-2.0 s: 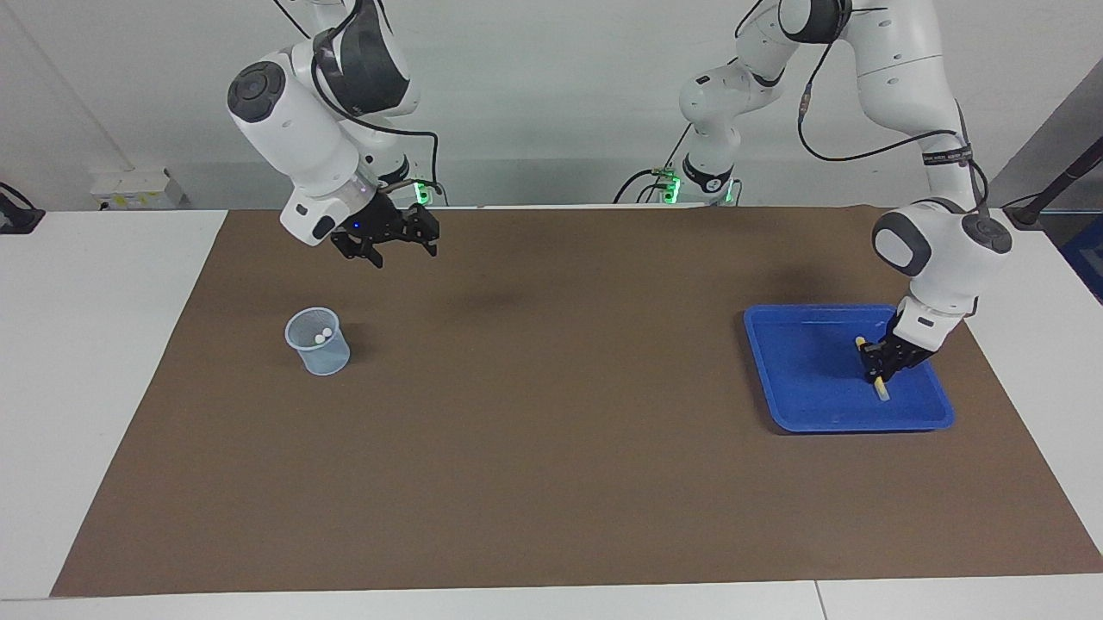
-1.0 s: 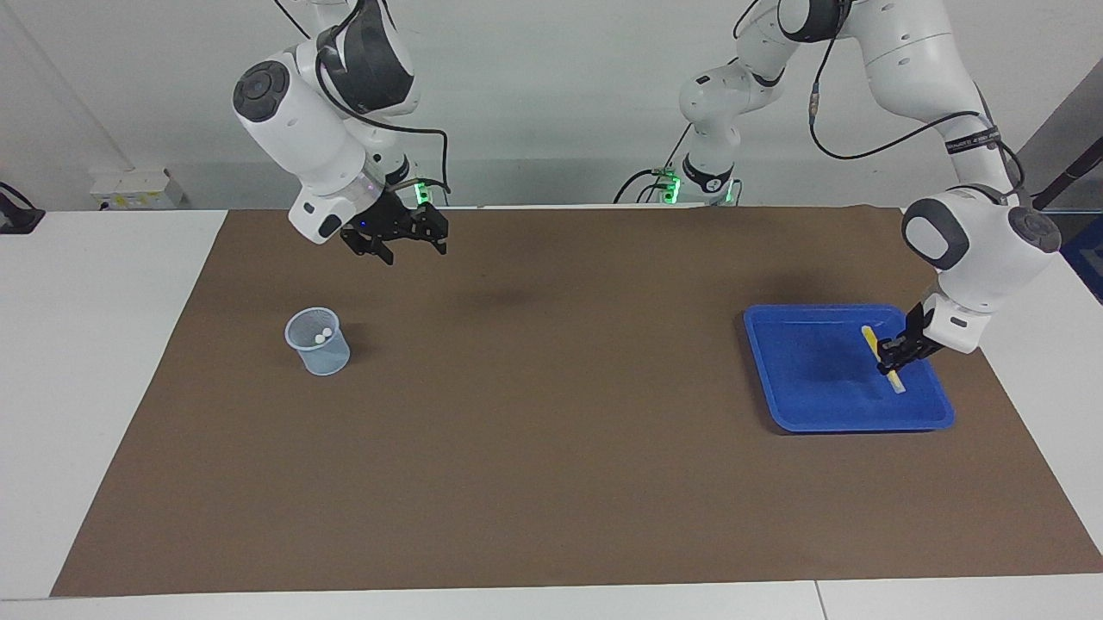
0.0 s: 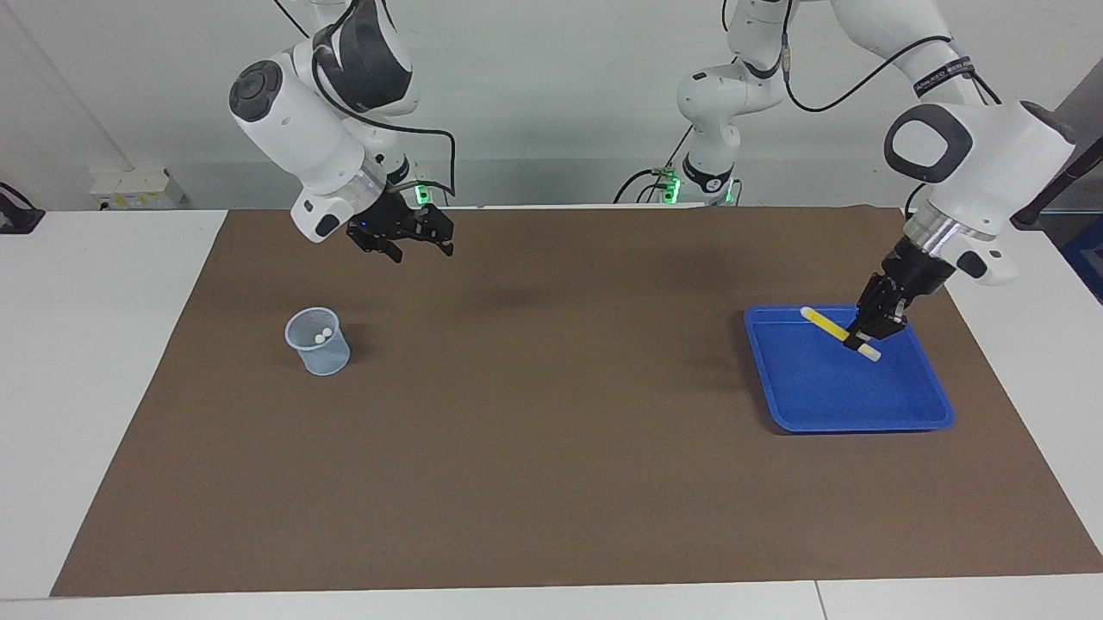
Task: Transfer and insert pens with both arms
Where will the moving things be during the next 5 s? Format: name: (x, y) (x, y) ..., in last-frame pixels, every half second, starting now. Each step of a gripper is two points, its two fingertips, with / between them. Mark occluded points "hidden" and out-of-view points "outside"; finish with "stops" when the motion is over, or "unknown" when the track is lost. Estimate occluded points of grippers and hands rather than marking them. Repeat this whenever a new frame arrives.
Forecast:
yellow pen: (839, 332) (798, 308) (736, 282) (681, 264) (660, 253) (652, 248) (649, 246) (646, 246) (645, 247) (642, 251) (569, 266)
robot's left gripper: (853, 348)/(852, 342) (809, 321)/(804, 314) (743, 292)/(739, 285) (691, 275)/(687, 268) (669, 265)/(666, 258) (662, 257)/(658, 250) (661, 257)/(657, 250) (658, 257)/(655, 250) (658, 257)/(654, 249) (671, 266)/(652, 228) (684, 264)/(684, 231)
robot's right gripper: (403, 260)/(449, 253) (441, 264)/(484, 255) (497, 266)/(534, 261) (548, 254)/(582, 249) (587, 245)/(623, 236) (616, 247)/(652, 236) (625, 251)/(648, 245) (637, 248)/(644, 246) (637, 248)/(644, 246) (629, 254)/(636, 253) (547, 279)/(556, 276)

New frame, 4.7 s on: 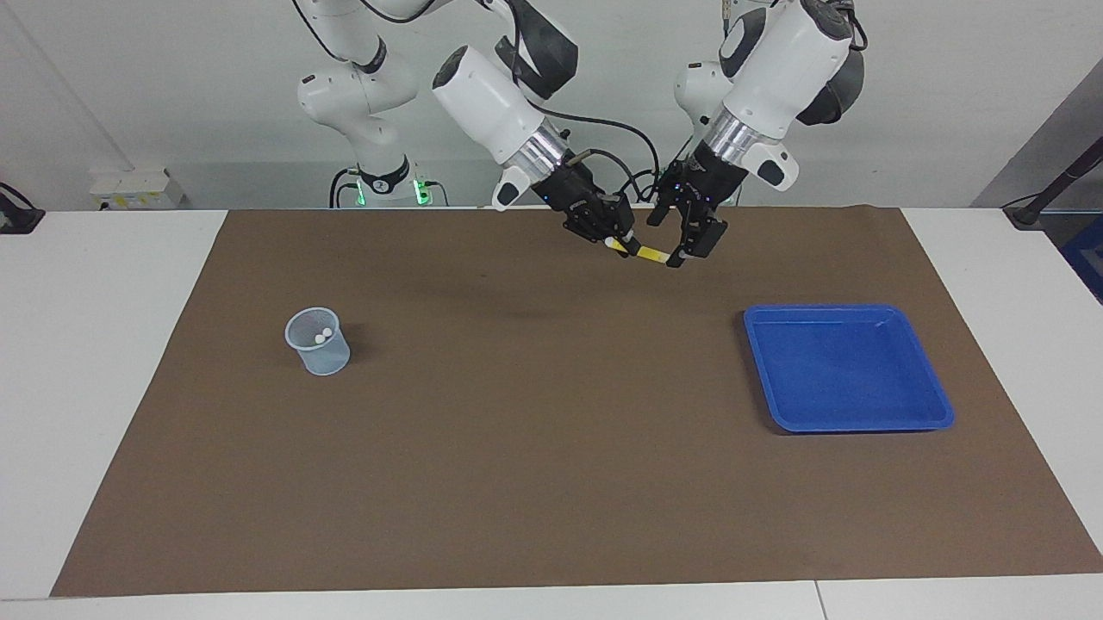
yellow pen: (641, 251) (525, 275) (415, 278) (335, 299) (321, 318) (321, 338) (319, 353) stops
robot's left gripper: (670, 265)/(655, 227) (704, 261)/(714, 233) (762, 255)/(791, 239) (818, 244)/(860, 236) (856, 236)/(904, 226) (846, 242)/(897, 233) (846, 243)/(899, 236) (842, 255)/(898, 250) stops
robot's right gripper: (608, 262)/(616, 260) (514, 283)/(524, 280) (406, 287)/(415, 283) (319, 302)/(327, 296) (320, 318)/(328, 312) (316, 325)/(334, 312) (290, 290)/(341, 260) (299, 224)/(357, 204) (318, 223)/(376, 205) (307, 233)/(366, 215) (305, 248)/(364, 231)

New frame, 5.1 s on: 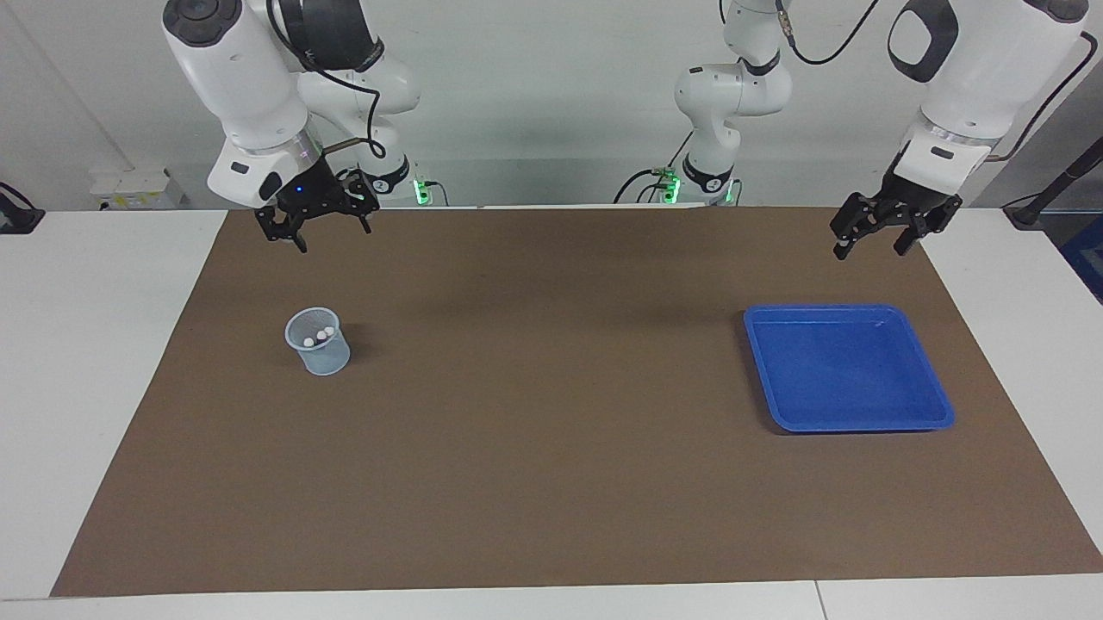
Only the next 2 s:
robot's right gripper: (299, 248)/(359, 231) (285, 240)/(346, 227) (275, 237)/(337, 226) (250, 229)/(313, 221) (251, 229)/(314, 221)

